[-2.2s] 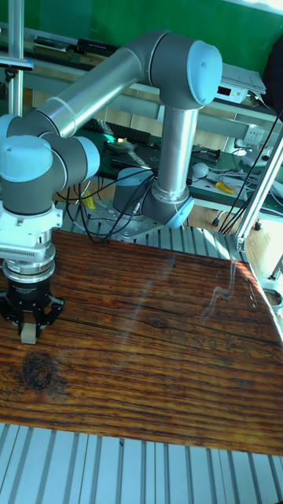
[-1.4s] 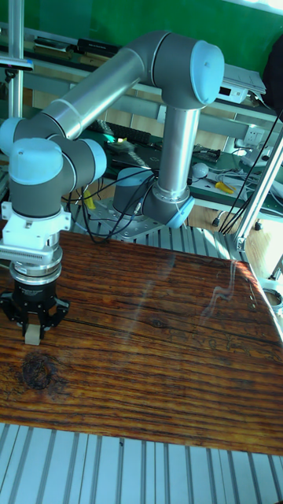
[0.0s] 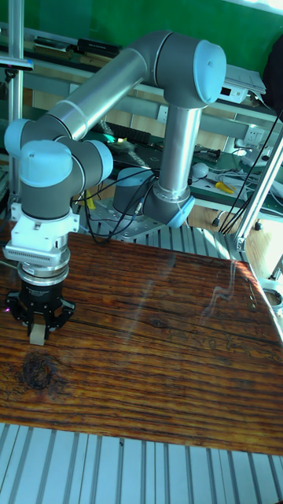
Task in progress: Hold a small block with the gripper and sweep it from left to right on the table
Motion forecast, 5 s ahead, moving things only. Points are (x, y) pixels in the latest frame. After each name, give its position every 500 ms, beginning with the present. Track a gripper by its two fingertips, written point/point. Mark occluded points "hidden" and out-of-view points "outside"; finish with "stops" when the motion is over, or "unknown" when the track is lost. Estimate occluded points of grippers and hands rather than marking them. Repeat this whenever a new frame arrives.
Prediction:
small wooden block: (38, 335) (40, 335) (43, 334) (45, 334) (46, 335) (48, 335) (49, 336) (50, 336) (52, 336) (56, 337) (61, 337)
black two-finger gripper: (30, 336)/(46, 338) (32, 336)/(48, 338) (35, 335)/(51, 338) (37, 335)/(53, 338) (39, 336)/(55, 338) (40, 336)/(56, 338) (41, 337)/(57, 338) (42, 337)/(59, 339) (43, 337)/(60, 339) (48, 338)/(65, 340) (53, 339)/(69, 341)

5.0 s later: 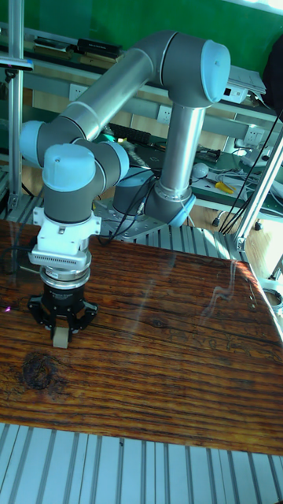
small wooden block: (61, 337) (70, 339) (73, 339) (71, 336) (65, 336) (61, 337) (61, 338) (65, 339) (69, 339) (68, 340) (65, 339)
black two-finger gripper: (53, 339)/(69, 341) (61, 341)/(78, 342) (64, 340)/(80, 342) (62, 337)/(79, 339) (57, 338)/(73, 339) (53, 338)/(70, 339) (53, 339)/(70, 340) (56, 340)/(74, 341) (61, 340)/(78, 342) (59, 341)/(76, 343) (57, 340)/(74, 342)

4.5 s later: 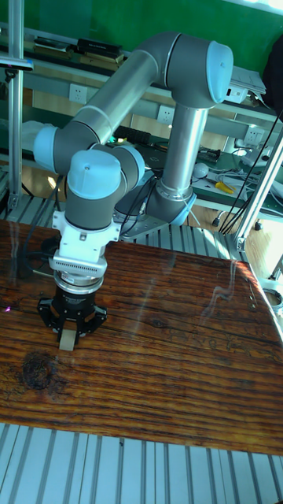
small wooden block: (68, 340) (65, 339) (64, 338) (65, 339) (66, 339) (67, 339) (68, 339) (68, 339) (68, 340) (73, 340) (78, 341)
black two-finger gripper: (59, 341)/(76, 343) (57, 340)/(74, 342) (56, 340)/(73, 341) (57, 340)/(74, 341) (58, 340)/(75, 342) (58, 340)/(76, 342) (59, 341)/(76, 342) (60, 341)/(77, 342) (60, 341)/(77, 343) (64, 342)/(81, 343) (69, 342)/(86, 344)

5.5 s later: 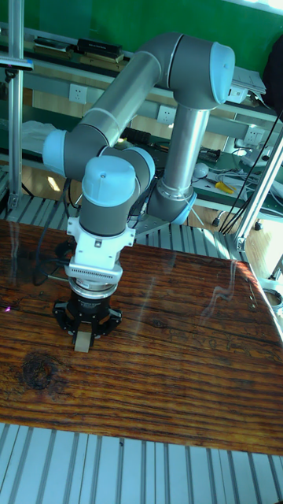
small wooden block: (83, 342) (85, 344) (85, 346) (84, 347) (82, 347) (80, 347) (79, 347) (78, 347) (78, 349) (77, 351) (79, 351)
black two-finger gripper: (74, 343)/(91, 345) (76, 345)/(93, 348) (76, 347)/(93, 349) (75, 347)/(92, 350) (73, 348)/(90, 350) (72, 348)/(89, 350) (70, 348)/(87, 349) (69, 349)/(86, 350) (69, 351)/(86, 352) (69, 353)/(86, 353) (71, 352)/(88, 353)

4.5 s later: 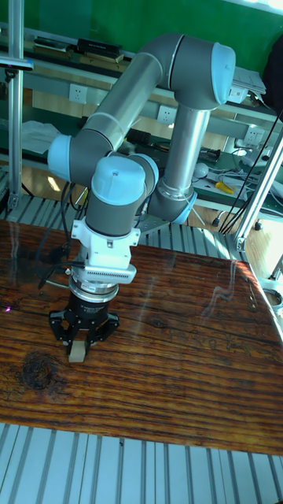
small wooden block: (77, 351) (79, 351) (82, 350) (84, 350) (82, 351) (81, 351) (81, 350) (82, 350) (83, 349) stops
black two-finger gripper: (69, 353)/(86, 353) (71, 352)/(88, 353) (73, 352)/(90, 353) (75, 352)/(92, 352) (74, 352)/(91, 353) (73, 352)/(90, 353) (73, 352)/(90, 352) (73, 352)/(90, 352) (74, 351)/(91, 351) stops

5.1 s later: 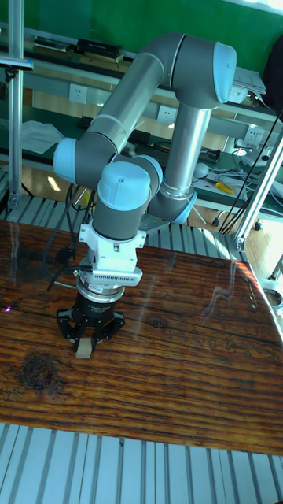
small wooden block: (84, 348) (85, 347) (86, 347) (86, 347) (87, 347) (89, 347) (92, 347) (94, 347) (96, 347) (98, 348) (100, 348)
black two-finger gripper: (76, 350)/(93, 350) (77, 349)/(94, 349) (77, 349)/(95, 349) (78, 349)/(95, 349) (78, 349)/(96, 349) (80, 349)/(98, 349) (83, 349)/(100, 349) (86, 349)/(103, 349) (88, 349)/(105, 349) (90, 349)/(107, 350) (92, 350)/(109, 350)

